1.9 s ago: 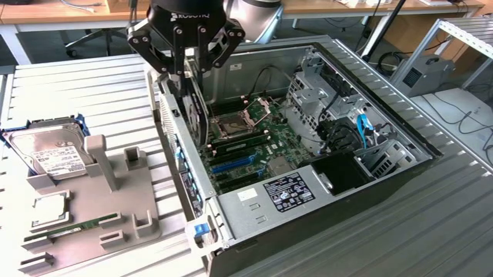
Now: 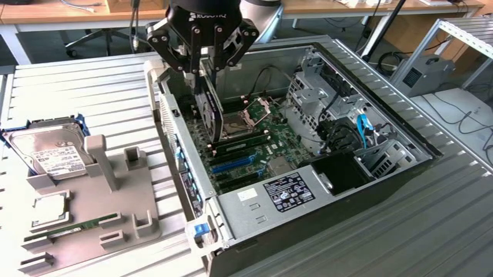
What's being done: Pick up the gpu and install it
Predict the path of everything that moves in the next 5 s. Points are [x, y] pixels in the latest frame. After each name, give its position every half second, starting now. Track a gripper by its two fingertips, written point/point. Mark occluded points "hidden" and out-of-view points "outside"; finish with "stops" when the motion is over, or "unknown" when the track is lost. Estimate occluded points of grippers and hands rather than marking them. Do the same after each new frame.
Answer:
graphics card: [209, 104] [211, 105] [213, 105] [216, 106] [218, 107] [220, 108] [223, 108] [226, 109] [228, 109] [231, 110] [233, 111]
gripper: [207, 89]/[196, 90] [212, 88]/[201, 90] [214, 90]/[203, 91] [216, 91]/[205, 93] [218, 92]/[207, 94] [220, 93]/[209, 95] [223, 94]/[212, 95] [225, 94]/[214, 96] [227, 94]/[217, 96] [231, 95]/[220, 97] [232, 96]/[222, 97]

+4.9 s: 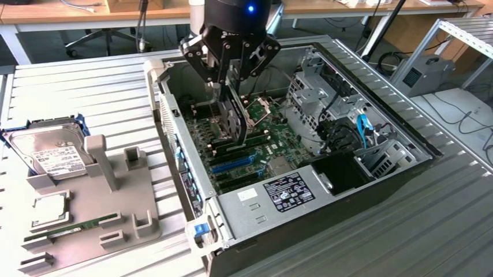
graphics card: [233, 111] [235, 112] [239, 113] [242, 113] [246, 113] [250, 113] [254, 113] [257, 113] [259, 114] [266, 114] [274, 114]
gripper: [232, 96]/[222, 97] [234, 97]/[224, 98] [237, 97]/[226, 99] [240, 98]/[230, 99] [244, 98]/[234, 99] [248, 98]/[238, 100] [251, 99]/[242, 100] [255, 99]/[245, 101] [257, 100]/[248, 101] [261, 100]/[252, 102] [274, 100]/[266, 101]

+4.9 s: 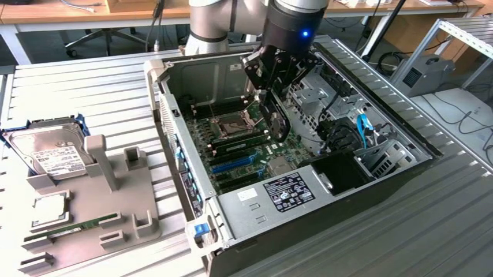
gripper: [271, 100]/[262, 102] [279, 102]/[271, 103] [280, 107]/[272, 108] stops

